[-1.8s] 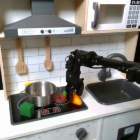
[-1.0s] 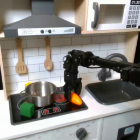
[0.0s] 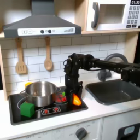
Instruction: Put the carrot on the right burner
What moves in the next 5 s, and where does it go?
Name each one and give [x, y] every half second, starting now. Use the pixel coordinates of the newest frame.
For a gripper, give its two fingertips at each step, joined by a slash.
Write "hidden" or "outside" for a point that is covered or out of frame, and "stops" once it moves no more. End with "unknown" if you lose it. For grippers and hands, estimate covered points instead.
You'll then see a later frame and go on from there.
orange toy carrot: [73, 98] [73, 98] [74, 97] [74, 96] [72, 93] [70, 93] [70, 94] [69, 95] [70, 95] [71, 95] [71, 94]
gripper: [70, 103]/[75, 100] [70, 103]/[75, 99] [72, 102]/[77, 99] [72, 100]/[78, 96] [69, 97]/[75, 94] [67, 98]/[73, 94] [67, 99]/[72, 95] [67, 100]/[72, 97] [67, 102]/[75, 97] [68, 101]/[76, 96] [68, 97]/[77, 92]

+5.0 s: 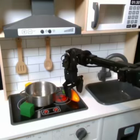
gripper: [68, 97]/[77, 92] [71, 91]/[80, 86] [78, 94]/[87, 88] [86, 96]/[95, 90] [90, 99]/[100, 91] [87, 92]/[97, 85] [83, 82]/[93, 75] [81, 81]/[91, 74] [81, 82]/[91, 75] [81, 82]/[91, 75] [79, 81]/[90, 74]

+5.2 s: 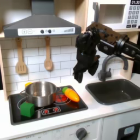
gripper: [78, 81]/[89, 74] [71, 78]/[81, 71] [65, 70]/[75, 63] [62, 66]/[70, 60] [64, 62]/[66, 61] [66, 59]/[66, 59] [64, 55]/[64, 55] [62, 50]/[62, 50] [59, 48]/[59, 48] [56, 43]/[56, 43] [54, 41]/[54, 41]

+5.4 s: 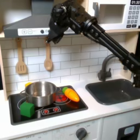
gripper: [53, 40]/[53, 40] [50, 37]/[50, 37] [50, 34]/[50, 34] [48, 34]/[48, 34] [46, 33]/[46, 33] [47, 33]/[47, 33] [47, 33]/[47, 33] [50, 30]/[50, 30] [49, 30]/[49, 30] [53, 35]/[53, 35] [62, 40]/[62, 40]

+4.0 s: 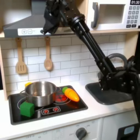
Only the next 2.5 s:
gripper: [49, 30]/[49, 30] [53, 35]/[53, 35] [62, 40]/[62, 40] [64, 58]/[64, 58] [69, 75]/[69, 75] [71, 85]/[71, 85]

